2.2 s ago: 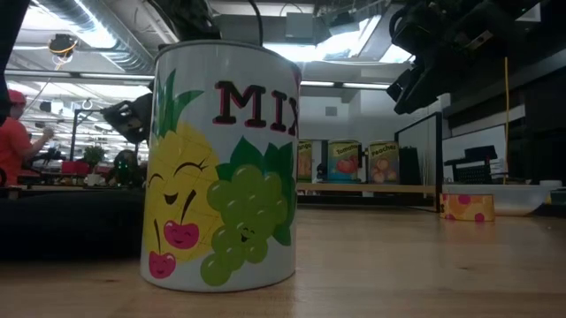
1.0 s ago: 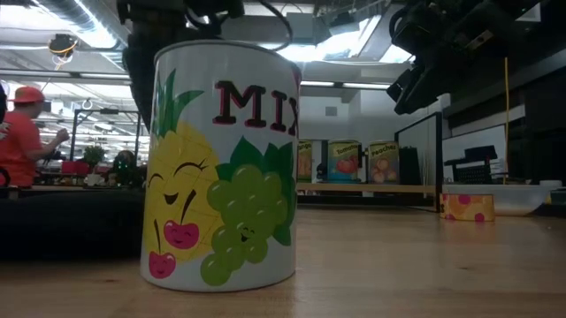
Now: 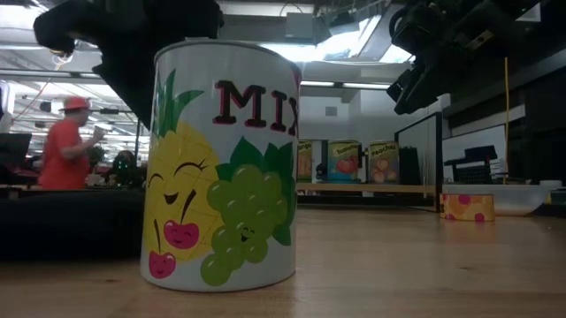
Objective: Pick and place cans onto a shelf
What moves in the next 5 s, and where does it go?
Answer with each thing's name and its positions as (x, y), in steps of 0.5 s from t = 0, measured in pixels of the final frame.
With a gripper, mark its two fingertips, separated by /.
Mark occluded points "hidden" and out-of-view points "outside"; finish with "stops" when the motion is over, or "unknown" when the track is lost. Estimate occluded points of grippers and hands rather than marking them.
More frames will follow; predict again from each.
diced tomatoes can: hidden hidden hidden (297, 97) (334, 74) (344, 127) (333, 156) (332, 165) stops
robot's left gripper: (173, 135)/(160, 135) (172, 162)/(157, 164) (190, 158)/(190, 158) (295, 57)/(295, 56) (333, 44)/(333, 44) (349, 109)/(349, 109) (342, 139)/(342, 139) (340, 149)/(341, 149) (340, 149)/(342, 148) (344, 145)/(347, 144) (343, 87)/(345, 86)
robot's right gripper: (409, 103)/(398, 111) (409, 103)/(398, 112) (417, 104)/(406, 113) (429, 64)/(417, 74) (433, 57)/(420, 67) (449, 43)/(435, 53) (449, 43)/(435, 54) (449, 43)/(435, 54) (449, 43)/(435, 54) (449, 44)/(435, 54) (441, 36)/(428, 46)

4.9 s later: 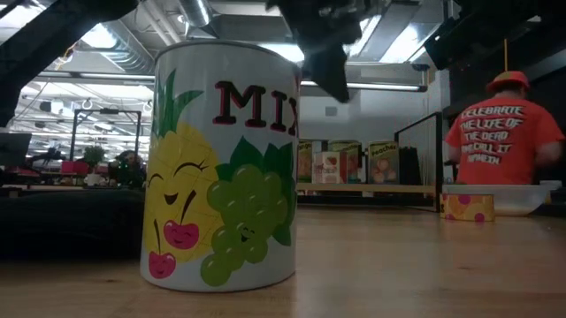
diced tomatoes can: (330, 167) (330, 167) (330, 167) (330, 167) (330, 167) (329, 167) (325, 167) (328, 167) (347, 157) (348, 162) (350, 166)
robot's left gripper: (347, 101)/(349, 100) (308, 41)/(309, 39) (245, 72)/(244, 69) (228, 94)/(227, 92) stops
robot's right gripper: (446, 41)/(433, 51) (405, 38)/(397, 47) (352, 67)/(351, 74) (312, 96)/(314, 101) (311, 134)/(315, 136) (312, 150)/(316, 152) (312, 158)/(316, 159) (322, 157)/(322, 157) (344, 143)/(344, 144) (348, 147)/(347, 148) (348, 155)/(347, 155)

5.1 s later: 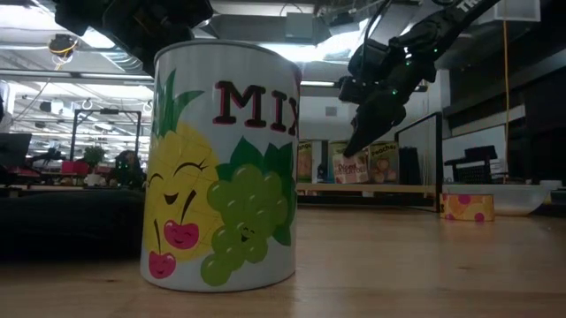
robot's right gripper: (347, 157)/(347, 157) (348, 157)/(348, 157) (348, 157)/(347, 158) (345, 150)/(345, 151) (365, 137)/(364, 139) (405, 128)/(403, 132) (494, 155)/(489, 157) (469, 177)/(470, 177) (436, 173)/(440, 173) stops

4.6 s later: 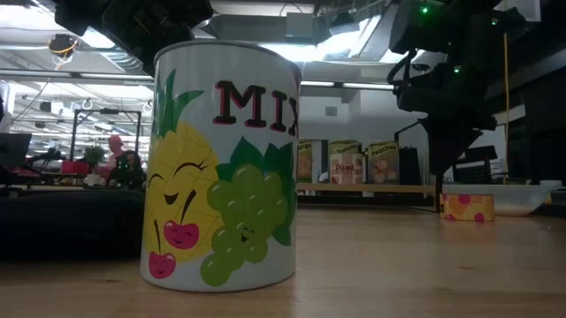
yellow pineapple rings can: (467, 207) (467, 207) (467, 207) (467, 207) (471, 207) (473, 207) (464, 206) (451, 206) (443, 194) (420, 175) (416, 185)
robot's right gripper: (435, 173)/(439, 173) (435, 173)/(439, 173) (436, 173)/(439, 173) (429, 172)/(441, 173) (430, 176)/(443, 176) (447, 197)/(461, 196) (457, 199)/(457, 199) (469, 196)/(468, 196) (465, 183)/(463, 184) (450, 168)/(447, 168) (445, 169)/(440, 169)

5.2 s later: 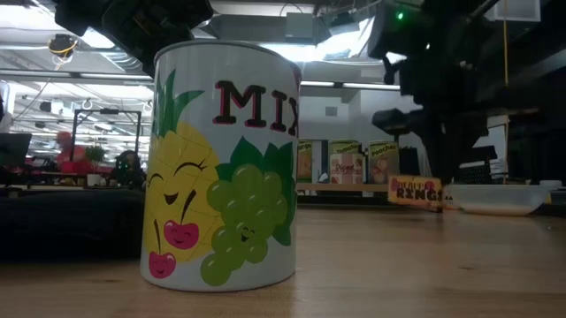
yellow pineapple rings can: (415, 192) (412, 197) (409, 203) (407, 207) (407, 207) (406, 207) (406, 207) (405, 207) (405, 207) (409, 195) (401, 155)
robot's right gripper: (445, 182)/(441, 182) (446, 196)/(442, 196) (437, 195)/(430, 194) (437, 189)/(419, 189) (377, 148)/(373, 153) (399, 190)/(398, 193) (398, 192)/(397, 194) (406, 183)/(404, 185) (416, 196)/(414, 197) (415, 202)/(414, 202) (409, 144)/(409, 144)

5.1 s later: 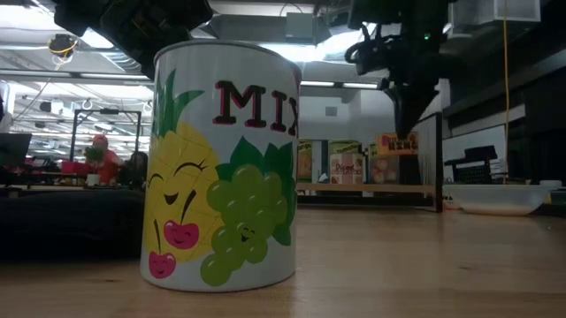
yellow pineapple rings can: (397, 144) (384, 151) (388, 157) (394, 174) stops
robot's right gripper: (403, 138)/(403, 138) (385, 145)/(385, 145) (389, 148)/(388, 148) (401, 170)/(401, 170) (395, 170)/(395, 170) (394, 170)/(393, 170) (389, 159)/(388, 159) (388, 89)/(387, 90) (433, 68)/(436, 67) (447, 128)/(450, 128) (465, 155)/(466, 154)

